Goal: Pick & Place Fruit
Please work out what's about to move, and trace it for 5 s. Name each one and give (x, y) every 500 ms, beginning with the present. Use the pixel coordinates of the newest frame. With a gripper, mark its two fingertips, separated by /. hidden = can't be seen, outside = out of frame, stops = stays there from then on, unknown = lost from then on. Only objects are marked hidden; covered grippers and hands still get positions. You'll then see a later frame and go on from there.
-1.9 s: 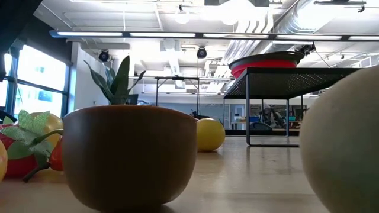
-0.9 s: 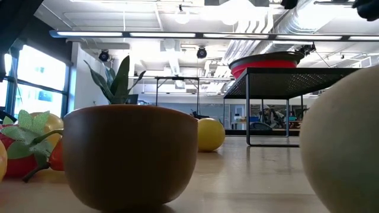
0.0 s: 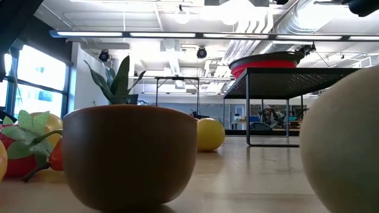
black knife: hidden hidden hidden hidden hidden hidden (250, 2) (267, 19) (296, 37) (313, 45) (321, 56)
robot's left gripper: outside outside outside outside outside outside (129, 6)/outside (124, 2)/outside stops
robot's right gripper: outside outside outside outside outside outside outside (242, 23)/(243, 25) (284, 50)/(285, 50) (294, 62)/(294, 61) (305, 73)/(305, 72)

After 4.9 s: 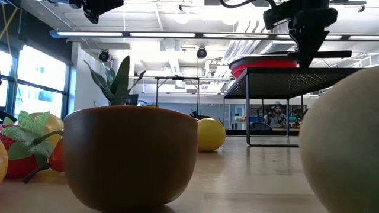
black knife: (320, 54) (324, 60) (329, 65) stops
robot's right gripper: (304, 71)/(303, 71) (309, 74)/(309, 73) (310, 75)/(309, 74) (301, 67)/(301, 67) (275, 43)/(274, 44) (250, 31)/(249, 31) outside outside outside outside outside

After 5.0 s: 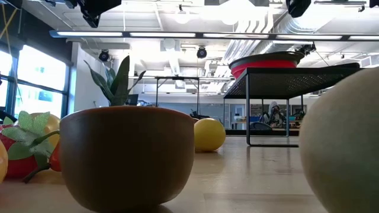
robot's left gripper: (122, 1)/outside (121, 6)/outside (118, 21)/(114, 7) (101, 49)/(98, 36) (79, 71)/(79, 57) (72, 77)/(72, 70) (71, 80)/(73, 73) (56, 100)/(60, 95) (54, 113)/(59, 108) (50, 127)/(56, 124) (46, 145)/(50, 145)

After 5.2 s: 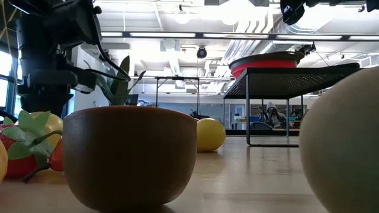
small orange fruit with stem: hidden hidden hidden hidden (85, 100) (126, 37) (138, 23) (149, 12) (148, 11) stops
robot's left gripper: (46, 145)/(50, 145) (46, 145)/(51, 145) (45, 145)/(49, 146) (55, 135)/(59, 133) (82, 108)/(84, 101) (131, 47)/(129, 35) (154, 29)/(153, 18) (155, 20)/(153, 9) (154, 19)/(152, 8) stops
robot's right gripper: outside outside outside outside outside outside outside outside outside outside outside/(164, 1)

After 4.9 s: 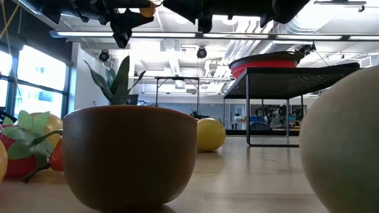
small orange fruit with stem: (147, 9) (154, 11) (154, 10) (153, 9) (154, 12) (154, 15) (181, 12) (225, 24) (246, 54) hidden hidden
robot's left gripper: (154, 18)/(151, 6) (160, 20)/(157, 8) (160, 17)/(157, 5) (160, 17)/(157, 5) (161, 18)/(158, 5) (160, 16)/outside (151, 9)/outside (151, 11)/outside stops
robot's right gripper: outside/(164, 0) outside/(164, 4) outside/(163, 3) outside outside (162, 2)/(162, 2) outside (228, 11)/(228, 11) (247, 45)/(247, 45) (256, 63)/(256, 63) (256, 75)/(256, 75)

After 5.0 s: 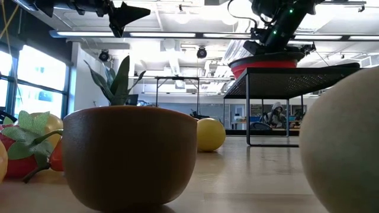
robot's left gripper: (151, 12)/outside (151, 12)/outside (151, 12)/outside (151, 12)/outside (150, 14)/outside (150, 15)/outside (147, 16)/(144, 1) (142, 12)/(139, 1) (135, 12)/outside (120, 12)/outside (111, 18)/(108, 6)
robot's right gripper: (256, 75)/(256, 75) (254, 71)/(257, 71) (248, 30)/(250, 31) (233, 15)/(233, 15) outside outside outside outside stops

